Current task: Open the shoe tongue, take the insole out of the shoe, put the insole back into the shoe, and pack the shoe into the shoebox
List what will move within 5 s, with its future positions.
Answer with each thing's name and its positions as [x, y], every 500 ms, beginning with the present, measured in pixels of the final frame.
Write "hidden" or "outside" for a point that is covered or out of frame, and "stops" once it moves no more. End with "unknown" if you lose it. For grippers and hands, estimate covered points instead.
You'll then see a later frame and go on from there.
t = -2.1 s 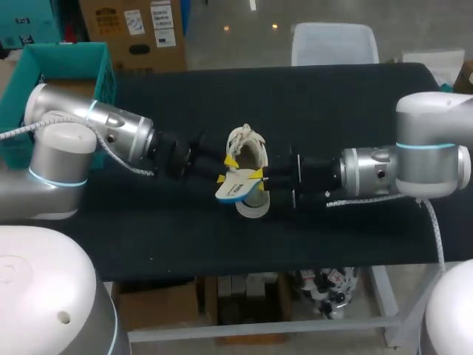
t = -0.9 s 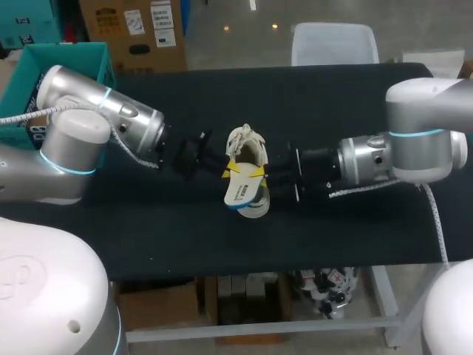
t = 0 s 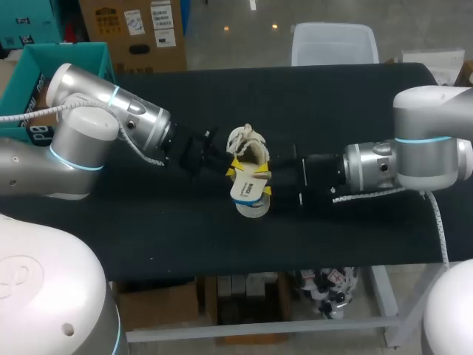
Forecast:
white and blue insole: [248, 178] [248, 176] [249, 175] [249, 174] [249, 173] [249, 173] [249, 171] [249, 168] stops

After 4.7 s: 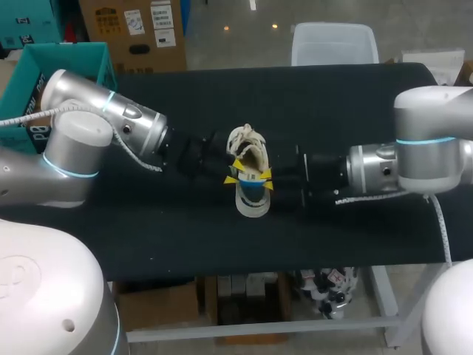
robot's left gripper: [239, 172] [240, 169] [244, 171] [245, 171] [245, 174] [248, 173] [249, 173] [250, 173] [249, 174] [238, 167] [223, 153]
robot's right gripper: [263, 182] [265, 179] [267, 181] [266, 183] [267, 184] [267, 182] [267, 181] [270, 181] [270, 183] [270, 185] [273, 191]

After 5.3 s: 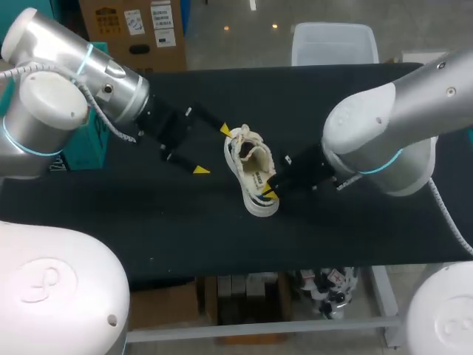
robot's left gripper: [216, 150] [205, 149] [200, 147] [187, 143] [182, 142] [184, 142] [193, 145] [204, 148] [212, 145] [229, 163] [230, 165]
robot's right gripper: [269, 193] [269, 196] [268, 185] [267, 182] [285, 168] [291, 158] [303, 155] [319, 144] [322, 145] [324, 137] [334, 137]

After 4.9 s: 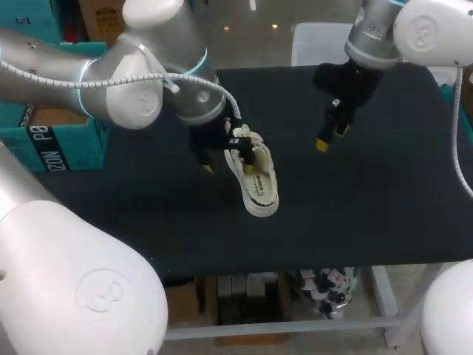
white canvas shoe: [252, 170] [251, 170] [248, 170] [237, 158] [212, 136] [167, 124] [103, 117] [48, 107] [36, 99] [36, 91] [35, 85]
white and blue insole: [253, 172] [252, 172] [249, 172] [238, 160] [212, 139] [168, 127] [104, 120] [47, 111] [36, 103] [35, 95] [35, 88]
robot's left gripper: [229, 164] [229, 165] [234, 163] [224, 147] [197, 119] [150, 106] [87, 100] [22, 91] outside [11, 66] [21, 79]
robot's right gripper: [333, 137] [337, 138] [347, 137] stops

